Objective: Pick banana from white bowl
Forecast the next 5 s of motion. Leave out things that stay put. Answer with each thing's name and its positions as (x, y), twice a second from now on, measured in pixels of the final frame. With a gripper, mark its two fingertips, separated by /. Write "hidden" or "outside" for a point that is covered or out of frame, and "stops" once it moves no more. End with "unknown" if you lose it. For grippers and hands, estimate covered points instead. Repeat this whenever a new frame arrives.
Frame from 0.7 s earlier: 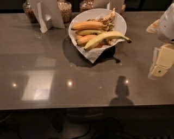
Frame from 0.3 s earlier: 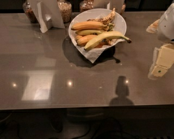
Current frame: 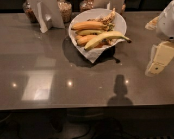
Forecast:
robot gripper: (149, 75)/(146, 27) (138, 65)/(137, 20) (127, 55)/(127, 16) (118, 48)/(119, 16) (113, 44)/(114, 18) (108, 40)/(109, 20) (106, 40)/(106, 22) (105, 42)/(104, 25) (103, 43)/(102, 27) (104, 46)/(103, 31) (105, 45)/(103, 32)

